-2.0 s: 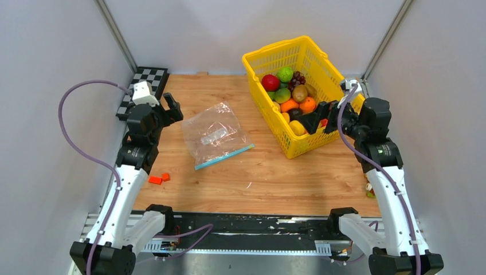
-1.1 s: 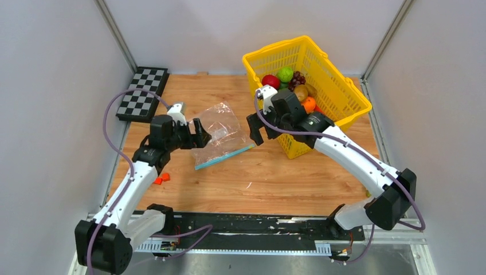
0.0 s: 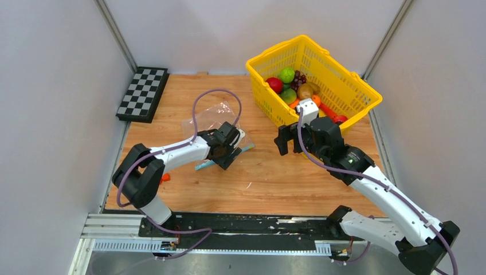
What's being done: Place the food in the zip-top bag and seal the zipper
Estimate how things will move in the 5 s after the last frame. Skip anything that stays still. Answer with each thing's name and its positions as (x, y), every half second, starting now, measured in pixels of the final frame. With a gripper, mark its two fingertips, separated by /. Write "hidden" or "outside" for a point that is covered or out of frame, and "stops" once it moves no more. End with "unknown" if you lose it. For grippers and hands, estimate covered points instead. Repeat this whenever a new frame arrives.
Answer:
robot's left gripper: (212, 155)/(225, 165) (215, 156)/(222, 161) (217, 154)/(221, 158) (214, 149)/(225, 159) (218, 152)/(220, 154) (221, 151)/(221, 151) (184, 149)/(203, 146) (189, 160)/(205, 154) (201, 158)/(205, 156) (208, 156)/(208, 156) (211, 161)/(211, 161)
robot's right gripper: (275, 140)/(297, 131) (277, 140)/(298, 131) (277, 140)/(298, 132) (277, 141)/(298, 133) (278, 143)/(300, 135) (273, 146)/(293, 137) (250, 155)/(267, 145) (235, 155)/(250, 148) (234, 163)/(249, 160) (225, 149)/(237, 151) (229, 149)/(241, 155)

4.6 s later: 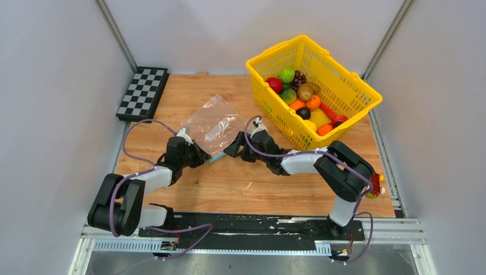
clear zip-top bag: (216, 128) (216, 136) (217, 141) (219, 139) (222, 138) (222, 136) (222, 134) (225, 131) (228, 126) stops
robot's left gripper: (210, 156)/(210, 156) (212, 163)/(212, 163) (204, 171)/(213, 168) (200, 163)/(215, 159) (200, 163)/(214, 158) (205, 161)/(213, 158) (207, 162)/(214, 159) (203, 148)/(214, 147) (218, 147)/(231, 153) (218, 148)/(232, 155) (218, 147)/(226, 151)
robot's right gripper: (225, 150)/(237, 153) (231, 150)/(243, 155) (232, 151)/(242, 156) (229, 150)/(239, 156) (230, 152)/(238, 159) (231, 149)/(236, 155) (230, 147)/(232, 149) (230, 138)/(231, 139) (230, 137)/(230, 137) (227, 139)/(228, 139) (226, 137)/(226, 138)

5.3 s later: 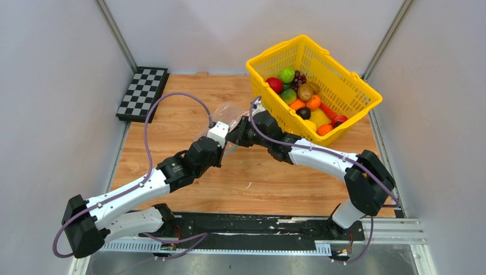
clear zip-top bag: (227, 126) (230, 126) (231, 127) (235, 128) (238, 128) (234, 132) (230, 136) (227, 138) (224, 141) (221, 142) (212, 143)
robot's left gripper: (219, 148)/(223, 150) (219, 148)/(221, 149) (217, 147)/(217, 147) (219, 146)/(219, 146) (220, 148)/(220, 148) (218, 149)/(218, 149) (220, 137)/(231, 140) (221, 137)/(228, 140) (213, 137)/(213, 137) (208, 138)/(208, 138) (208, 140)/(208, 140)
robot's right gripper: (225, 137)/(226, 137) (223, 136)/(224, 136) (221, 137)/(229, 137) (243, 140)/(250, 140) (244, 141)/(250, 141) (239, 138)/(239, 138) (235, 134)/(235, 134) (236, 138)/(237, 138) (241, 141)/(242, 141) (241, 141)/(244, 140) (251, 123)/(270, 113)

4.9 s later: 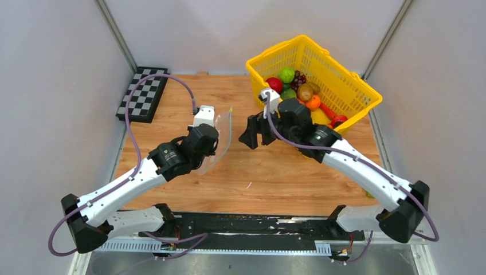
yellow plastic basket: (311, 94) (311, 94) (307, 99) (302, 104) stops
red apple: (274, 85) (274, 85) (273, 86) (273, 88) (273, 88) (273, 88) (273, 88) (282, 77) (280, 81) (257, 113) (244, 131)
robot's left gripper: (208, 139)/(208, 139) (207, 141)/(207, 141) (210, 143)/(210, 143) (211, 143)/(211, 143) (213, 144)/(213, 144) (215, 145)/(215, 145) (216, 145)/(216, 145) (217, 145)/(217, 145) (216, 147)/(216, 147) (222, 146)/(222, 146) (226, 146)/(226, 146)
robot's right gripper: (240, 138)/(254, 130) (296, 102)/(320, 102) (289, 122)/(309, 121) (278, 129)/(300, 126) (280, 92)/(300, 93) (267, 83)/(285, 79) (270, 93)/(283, 87) (276, 83)/(291, 78) (276, 80)/(288, 80) (253, 119)/(260, 110) (240, 138)/(246, 128)

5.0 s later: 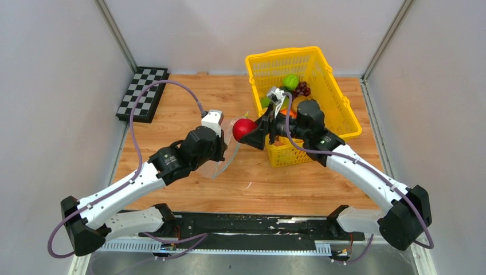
red apple: (245, 131) (238, 134) (234, 136) (232, 137) (230, 139) (228, 141) (221, 150) (216, 159) (213, 160) stops
robot's left gripper: (226, 146)/(226, 146) (226, 145)/(226, 145) (222, 144)/(222, 144) (220, 141)/(220, 141) (217, 140)/(217, 140) (216, 139)/(216, 139) (217, 139)/(217, 139) (213, 138)/(213, 138) (203, 137)/(203, 137) (203, 138)/(203, 138) (208, 141)/(208, 141)
robot's right gripper: (240, 138)/(246, 127) (231, 143)/(239, 132) (230, 145)/(240, 133) (229, 146)/(240, 132) (226, 151)/(235, 137) (224, 151)/(234, 134) (224, 150)/(236, 132) (229, 146)/(242, 127) (242, 127)/(261, 112) (285, 94)/(308, 95) (281, 80)/(301, 82)

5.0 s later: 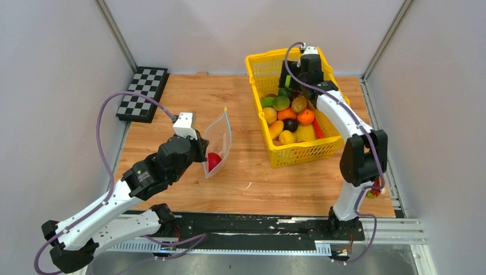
bright green round fruit: (291, 82) (291, 82) (291, 82) (291, 87) (291, 92) (285, 100) (265, 116) (241, 136) (233, 137) (233, 137) (229, 145)
robot's left gripper: (208, 141)/(208, 141) (213, 142)/(213, 142) (213, 142)/(213, 142) (213, 142)/(213, 142) (216, 143)/(216, 143) (222, 145)/(222, 145) stops
robot's right gripper: (281, 80)/(302, 82) (282, 77)/(301, 78) (286, 77)/(302, 78) (285, 82)/(298, 82) (284, 88)/(298, 90) (282, 93)/(295, 93) (258, 116)/(264, 110) (236, 141)/(241, 127) (227, 143)/(233, 129) stops

